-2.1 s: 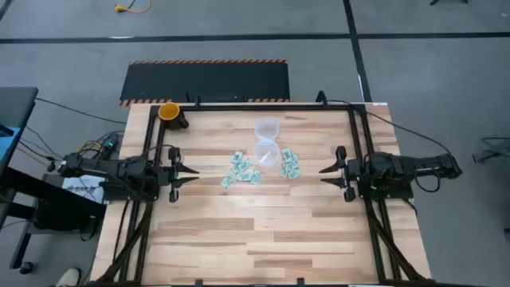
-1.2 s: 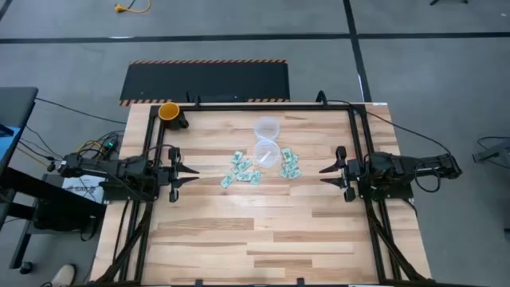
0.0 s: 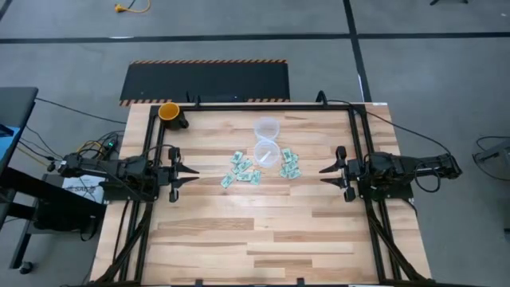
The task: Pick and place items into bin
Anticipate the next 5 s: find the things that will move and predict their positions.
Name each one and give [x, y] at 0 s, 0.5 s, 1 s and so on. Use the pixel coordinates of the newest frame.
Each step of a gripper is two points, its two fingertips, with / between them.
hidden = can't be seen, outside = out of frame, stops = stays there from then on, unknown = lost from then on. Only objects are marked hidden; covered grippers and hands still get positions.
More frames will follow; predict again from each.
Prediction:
robot's right gripper: [321, 179]/[320, 173] [321, 179]/[320, 173] [321, 179]/[320, 173] [321, 179]/[320, 173] [321, 179]/[320, 173] [321, 179]/[320, 172] [324, 173]/[323, 167] [328, 170]/[326, 164] [337, 162]/[336, 155] [304, 165]/[304, 159] [297, 170]/[298, 165]

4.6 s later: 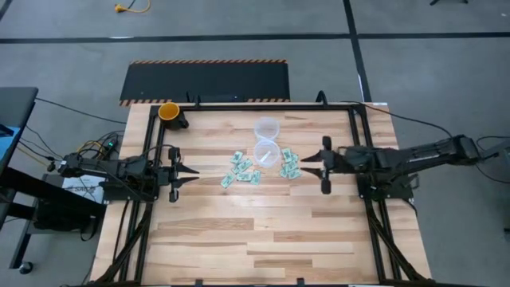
green sachet: [294, 173] [294, 173] [293, 173] [292, 173] [289, 173] [287, 175] [286, 180] [280, 174] [273, 145] [271, 137] [270, 129]
robot's right gripper: [301, 168]/[301, 161] [296, 170]/[297, 164] [297, 176]/[298, 171] [296, 177]/[297, 171] [295, 176]/[296, 171] [295, 175]/[295, 174] [291, 181]/[291, 181] [285, 175]/[285, 175] [277, 143]/[277, 142] [273, 122]/[273, 122] [271, 125]/[271, 125]

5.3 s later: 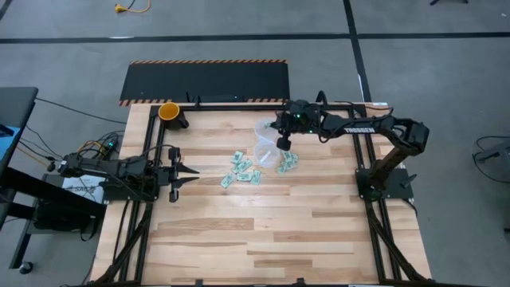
green sachet: [269, 124] [265, 135] stops
robot's right gripper: [271, 126]/[271, 125] [277, 122]/[278, 115] [294, 134]/[295, 128] [297, 149]/[298, 144] [298, 154]/[299, 149] [297, 158]/[298, 153] [296, 160]/[296, 155] [292, 163]/[291, 158] stops

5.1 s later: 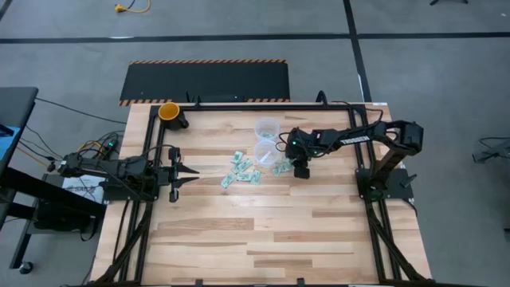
green sachet: [288, 158] hidden hidden hidden hidden hidden hidden hidden [272, 131] [267, 122] [267, 122]
robot's right gripper: [293, 163]/[293, 158] [298, 162]/[298, 161] [300, 158]/[300, 157] [299, 158]/[299, 158] [300, 168]/[300, 168] [299, 169]/[299, 169] [299, 165]/[299, 164] [296, 162]/[296, 161] [273, 141]/[273, 141] [269, 127]/[269, 126] [269, 126]/[270, 126]

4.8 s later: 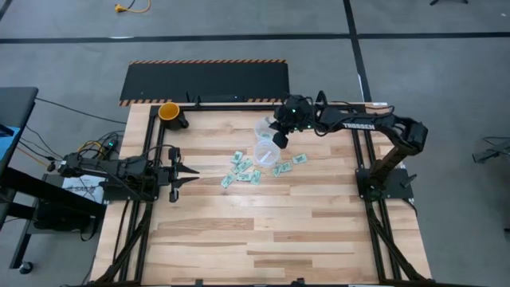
green sachet: [268, 122] [267, 122] [266, 130] stops
green sachet: [300, 159] [300, 159] [300, 159] [300, 159] hidden hidden hidden hidden hidden hidden [269, 132]
robot's right gripper: [270, 126]/[270, 125] [269, 126]/[269, 125] [270, 128]/[271, 125] [295, 136]/[296, 132] [299, 160]/[299, 156] [297, 163]/[298, 160] [299, 161]/[299, 161] [302, 158]/[302, 158] [280, 134]/[280, 134] [271, 127]/[271, 127] [268, 129]/[269, 126]

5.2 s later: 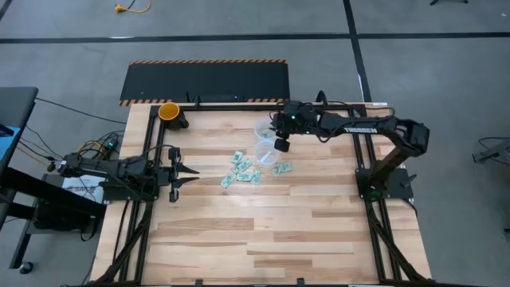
robot's right gripper: [270, 128]/[271, 124] [288, 135]/[289, 132] [288, 158]/[289, 154] [285, 168]/[286, 161] [285, 169]/[286, 160] [287, 170]/[288, 162] [286, 169]/[286, 161] [286, 167]/[286, 159] [286, 167]/[286, 159] [285, 169]/[285, 161] [288, 171]/[288, 163]

